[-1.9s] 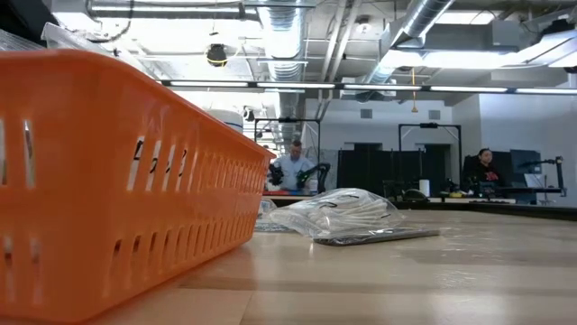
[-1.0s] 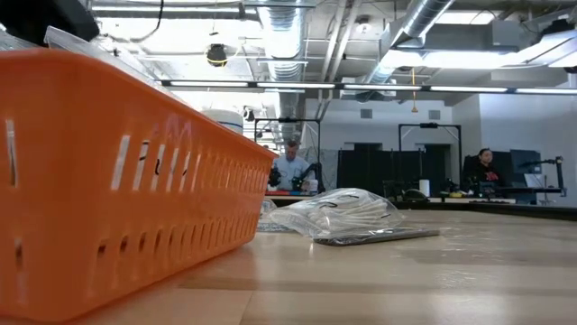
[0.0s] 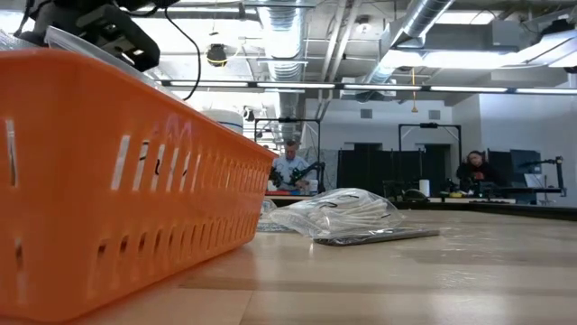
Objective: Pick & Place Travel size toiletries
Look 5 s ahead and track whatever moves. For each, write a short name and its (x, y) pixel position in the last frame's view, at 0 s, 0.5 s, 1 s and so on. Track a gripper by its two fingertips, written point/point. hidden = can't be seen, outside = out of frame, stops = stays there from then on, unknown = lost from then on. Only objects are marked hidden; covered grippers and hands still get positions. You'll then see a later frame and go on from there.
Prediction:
robot's left gripper: (40, 152)/(40, 152) (25, 151)/(25, 151) (32, 154)/(32, 154) (37, 162)/(37, 162) outside (75, 154)/(75, 154) (157, 160)/(157, 160) (223, 148)/(223, 148) (221, 160)/(221, 160) (262, 151)/(262, 150) (266, 143)/(266, 143)
robot's right gripper: outside outside outside outside outside outside outside outside outside outside/(351, 16) (362, 7)/(364, 50)

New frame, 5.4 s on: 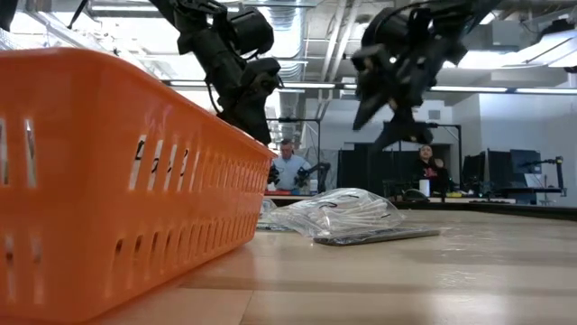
robot's left gripper: (269, 141)/(269, 141) (271, 139)/(271, 139) (253, 123)/(253, 123) (246, 114)/(246, 113) (249, 111)/(250, 111) (251, 109)/(251, 109) (253, 107)/(254, 107) stops
robot's right gripper: (354, 132)/(370, 152) (333, 160)/(341, 167) (344, 153)/(344, 154) (350, 176)/(352, 177) (335, 197)/(351, 198) (342, 216)/(356, 215) (346, 216)/(354, 215) (348, 216)/(353, 216) (350, 216)/(353, 216) (360, 190)/(362, 190) (390, 138)/(392, 140)

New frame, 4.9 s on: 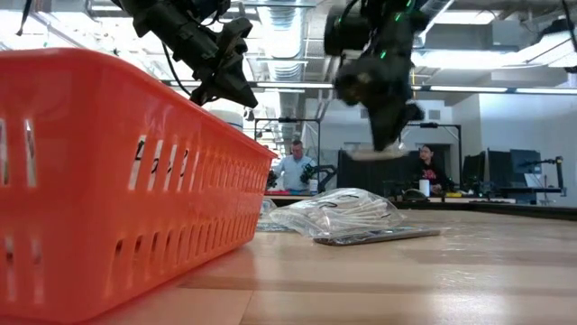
small white toiletry packet: (378, 153) (417, 111) hidden hidden hidden hidden hidden hidden hidden hidden hidden
robot's left gripper: (256, 104)/(257, 104) (268, 89)/(268, 89) (275, 56)/(275, 56) (274, 47)/(274, 47) (276, 44)/(276, 44) (276, 38)/(276, 38) (275, 35)/(275, 35) (275, 33)/(275, 33) (275, 35)/(275, 34) (279, 39)/(279, 39) (266, 65)/(266, 65)
robot's right gripper: (380, 152)/(382, 153) (472, 96)/(474, 99) outside outside outside outside outside outside outside outside (390, 40)/(404, 69)

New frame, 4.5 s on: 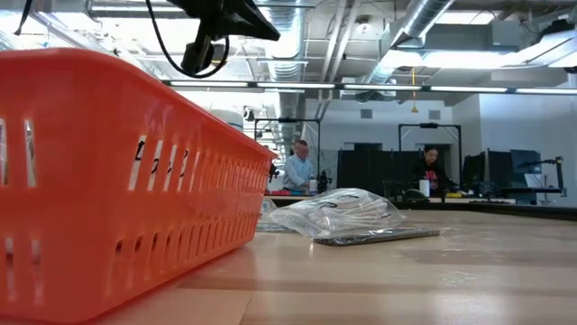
clear vanity pack with cotton swabs: (337, 213) (337, 213) (337, 213) (336, 213) (339, 214) (325, 168) (305, 94) (306, 46) (299, 37) stops
dark comb in clear wrapper: (376, 237) (376, 237) (376, 237) (376, 237) (386, 238) (393, 238) stops
robot's left gripper: (279, 39)/(279, 39) (266, 65)/(266, 65) (231, 121)/(231, 121) (236, 113)/(236, 112) (237, 111)/(237, 111) (238, 110)/(238, 110) (246, 94)/(246, 94) (264, 28)/(265, 18) (265, 41)/(269, 10) (268, 38)/(271, 13) (271, 42)/(274, 19)
robot's right gripper: outside (390, 40)/(404, 69) (366, 107)/(383, 131) (339, 161)/(359, 185) (335, 199)/(356, 222) (333, 190)/(337, 195) (318, 84)/(318, 85) (320, 42)/(321, 44) (316, 32)/(316, 34) (315, 36)/(315, 37) (315, 38)/(316, 40)

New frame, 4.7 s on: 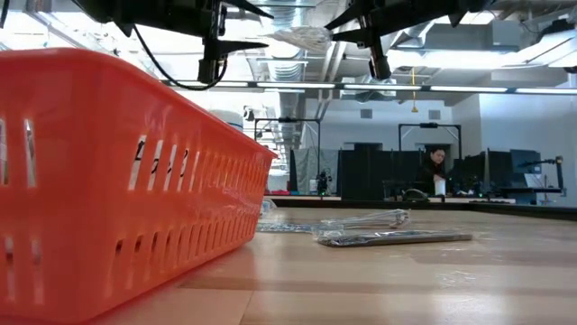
clear vanity pack with cotton swabs: (296, 39) (296, 40) (296, 40) (295, 42) (293, 37) (291, 20) hidden hidden (202, 23) (191, 44) (172, 58)
robot's left gripper: (269, 42)/(273, 18) (271, 39)/(274, 19) (277, 40)/(278, 21) (281, 42)/(283, 24) (286, 44)/(286, 38) (286, 25)/(286, 25) outside outside outside (185, 16)/(185, 16) (181, 32)/(181, 32)
robot's right gripper: (315, 38)/(316, 39) (315, 39)/(316, 41) (316, 39)/(316, 41) (316, 40)/(316, 42) (316, 41)/(317, 43) (315, 14)/(321, 42) outside outside outside outside outside

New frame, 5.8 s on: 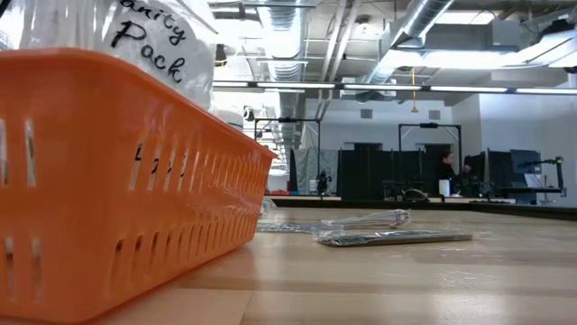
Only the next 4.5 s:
clear vanity pack with cotton swabs: (117, 40) (147, 53) (165, 69) (133, 98) (127, 105) stops
robot's left gripper: (131, 4)/(131, 4) (143, 8)/(143, 8) (187, 26)/(187, 26) (145, 95)/(145, 95) (169, 98)/(176, 96) (133, 83)/(170, 72) (207, 39)/(229, 29) (179, 90)/(193, 86) (180, 155)/(186, 152) (221, 171)/(221, 171)
robot's right gripper: outside outside outside outside outside outside outside outside/(379, 3) outside/(332, 15) (301, 30)/(309, 75)

